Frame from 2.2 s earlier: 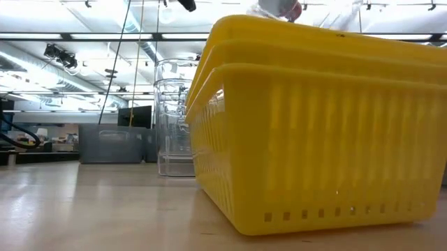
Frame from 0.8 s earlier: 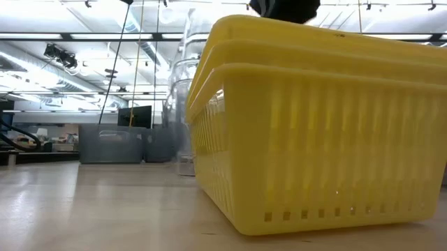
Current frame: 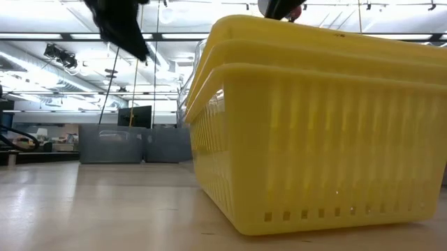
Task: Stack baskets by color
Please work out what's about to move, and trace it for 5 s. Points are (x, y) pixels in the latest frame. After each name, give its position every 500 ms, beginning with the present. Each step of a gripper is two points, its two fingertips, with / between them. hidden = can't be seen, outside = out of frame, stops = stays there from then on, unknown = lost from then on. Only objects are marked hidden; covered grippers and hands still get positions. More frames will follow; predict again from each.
gray plastic basket: (112, 144) (112, 144) (112, 144) (112, 144) (112, 144) (112, 144) (115, 127) (119, 98) (155, 70) (172, 83) (174, 111)
robot's left gripper: (145, 59)/(148, 55) (145, 95)/(150, 91) (143, 100)/(149, 96) (147, 110)/(154, 109) (122, 113)/(127, 111) (113, 131)/(116, 133) (109, 144)/(109, 145) (124, 101)/(124, 101) (189, 52)/(189, 52) (204, 62)/(204, 61) (205, 91)/(205, 91)
robot's right gripper: (275, 12)/(265, 21) (297, 5)/(287, 14) (315, 12)/(306, 23) (327, 20)/(317, 31) (332, 23)/(321, 33) (340, 17)/(328, 29) (342, 17)/(329, 28) (343, 18)/(329, 29) (343, 18)/(330, 29) (348, 9)/(333, 22) outside/(337, 14)

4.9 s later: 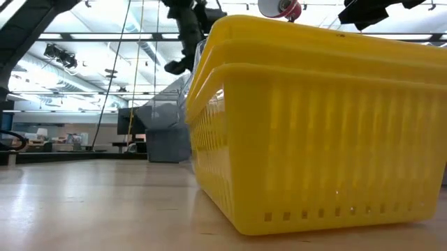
gray plastic basket: (175, 109) (172, 121) (172, 123) (173, 122) (175, 119) (174, 119) (172, 122) (173, 123) (174, 124) (175, 125) (176, 134)
robot's left gripper: (206, 87)/(206, 87) (202, 106)/(203, 106) (189, 105)/(199, 102) (189, 107)/(196, 105) (184, 107)/(185, 107) (185, 107)/(186, 107) (178, 106)/(184, 106) (179, 105)/(179, 105) (180, 104)/(180, 104) (176, 116)/(176, 116) (178, 116)/(180, 117)
robot's right gripper: outside/(338, 14) outside/(337, 14) (352, 2)/(336, 15) (349, 3)/(334, 16) (350, 1)/(335, 14) outside/(335, 13) outside/(335, 13) outside/(335, 13) outside/(339, 10) outside/(344, 6) outside/(343, 6)

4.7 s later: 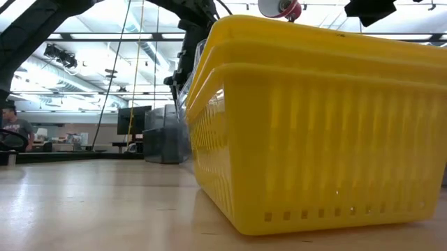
gray plastic basket: (177, 128) (176, 137) stops
robot's left gripper: (179, 117)/(179, 117) (173, 115)/(175, 115) (183, 90)/(185, 91) (225, 44)/(226, 43) (225, 35)/(225, 33) (213, 36)/(212, 35) (213, 24)/(211, 21) (229, 9)/(228, 5) outside (335, 12)/(341, 5) (372, 30)/(381, 22)
robot's right gripper: outside/(344, 6) outside/(343, 6) (364, 1)/(348, 17) (388, 79)/(373, 84) (409, 112)/(387, 113) (416, 143)/(401, 143) (396, 139)/(396, 139) (363, 131)/(362, 131) (361, 96)/(355, 100) (350, 30)/(349, 42) outside/(340, 8)

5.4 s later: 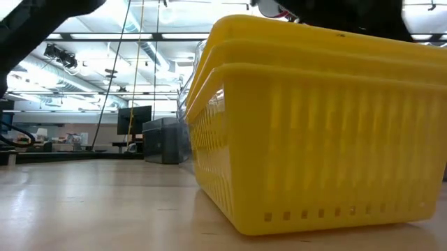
clear plastic bin: (256, 89) (247, 89) (239, 90) (231, 91) (154, 96) stops
clear plastic bin: (244, 109) (239, 109) (234, 109) (230, 109) (154, 113) stops
clear plastic bin: (242, 128) (238, 128) (234, 128) (229, 128) (153, 130) stops
gray plastic basket: (405, 149) (405, 149) (405, 149) (405, 149) (405, 149) (405, 149) (405, 149) (405, 149) hidden hidden (218, 64)
robot's left gripper: (405, 63)/(420, 56) (390, 78)/(402, 75) (341, 64)/(348, 62) (307, 74)/(312, 71) (229, 85)/(230, 83) (333, 64)/(340, 60) (391, 81)/(412, 75) (386, 127)/(402, 125) (354, 84)/(354, 84) (272, 30)/(272, 30) (220, 46)/(220, 46)
robot's right gripper: outside outside outside outside/(339, 10) outside/(337, 6) outside/(338, 6) outside/(337, 6) outside/(337, 5) outside/(338, 2) outside outside

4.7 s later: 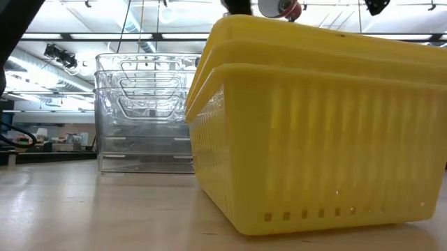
gray plastic basket: hidden (218, 64) (186, 95) (162, 118) (158, 125) (158, 127) (160, 127) stops
robot's left gripper: (252, 34)/(252, 34) (206, 50)/(206, 50) (174, 83)/(174, 83) (166, 98)/(166, 98) (162, 105)/(162, 104) (161, 95)/(162, 96) (164, 91)/(166, 93) (167, 80)/(171, 81) (167, 93)/(169, 94) (161, 96)/(162, 97) (161, 104)/(162, 106)

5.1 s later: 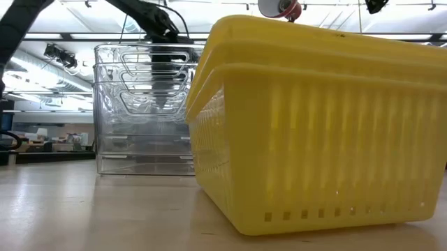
clear plastic bin: (155, 90) (156, 89) (156, 88) (156, 87) (156, 87) (158, 86) (160, 83) stops
robot's left gripper: (161, 106)/(162, 108) (156, 111)/(156, 111) (157, 109)/(157, 109) (157, 111)/(157, 111) (159, 105)/(159, 105) (159, 117)/(159, 117) (159, 116)/(159, 116) (161, 117)/(162, 116) (167, 99)/(168, 99) (197, 46)/(197, 42) (219, 32)/(218, 30)
robot's right gripper: outside outside outside outside outside outside outside outside outside outside/(350, 10) outside/(360, 17)

